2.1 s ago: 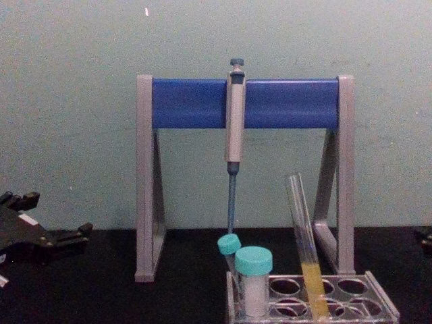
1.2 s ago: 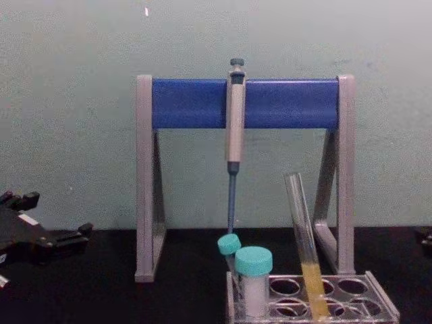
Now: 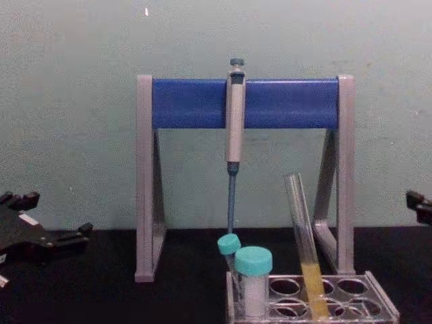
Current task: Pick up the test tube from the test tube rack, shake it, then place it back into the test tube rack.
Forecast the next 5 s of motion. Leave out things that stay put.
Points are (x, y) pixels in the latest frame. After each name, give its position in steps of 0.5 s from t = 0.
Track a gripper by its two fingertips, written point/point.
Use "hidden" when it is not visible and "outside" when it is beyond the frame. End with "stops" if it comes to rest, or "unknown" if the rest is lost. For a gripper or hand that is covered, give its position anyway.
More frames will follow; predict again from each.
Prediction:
glass test tube with yellow liquid: (308, 254) (308, 254) (308, 254) (308, 254) (308, 254) (308, 254) (309, 254) (310, 253) (310, 252) (315, 237) (319, 211)
robot's right gripper: (412, 199)/outside (371, 179)/(415, 150) (318, 201)/(357, 178) (287, 221)/(325, 196) (280, 230)/(317, 205) (280, 231)/(317, 205) (284, 226)/(313, 207) (295, 220)/(305, 213) (296, 219)/(305, 213) (302, 208)/(311, 202) (318, 155)/(328, 150)

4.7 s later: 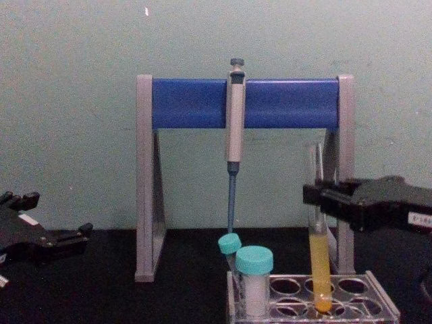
glass test tube with yellow liquid: (319, 227) (319, 200) (320, 173) (328, 155) (369, 171) (390, 177) (380, 168) (370, 159) (397, 168) (351, 153) (334, 157)
robot's right gripper: (308, 193)/(317, 187) (328, 127)/(338, 122) (338, 115)/(348, 111) (314, 118)/(323, 113) (353, 127)/(358, 121) (384, 135)/(393, 127) (357, 92)/(367, 90) (362, 104)/(368, 103) (393, 129)/(400, 124) (351, 113)/(361, 109) (320, 116)/(329, 112)

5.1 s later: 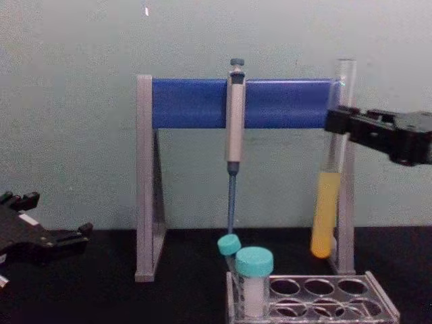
glass test tube with yellow liquid: (333, 159) (385, 159) (351, 156) (333, 173) (325, 197) (323, 207) (321, 221) (317, 234) (313, 246) (313, 249) (313, 252)
robot's right gripper: (333, 117)/(340, 113) (380, 120)/(388, 116) (344, 117)/(352, 113) (329, 135)/(337, 131) (320, 159)/(328, 155) (318, 170)/(326, 165) (316, 183)/(324, 178) (311, 197)/(318, 192) (306, 209)/(314, 204) (305, 216)/(312, 210) (304, 219)/(312, 214)

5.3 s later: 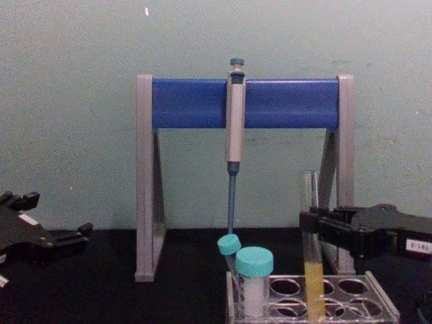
robot's right gripper: (304, 219)/(312, 214) (299, 221)/(314, 211) (291, 226)/(321, 206) (294, 206)/(327, 185) (368, 160)/(413, 148) (395, 240)/outside (395, 237)/outside stops

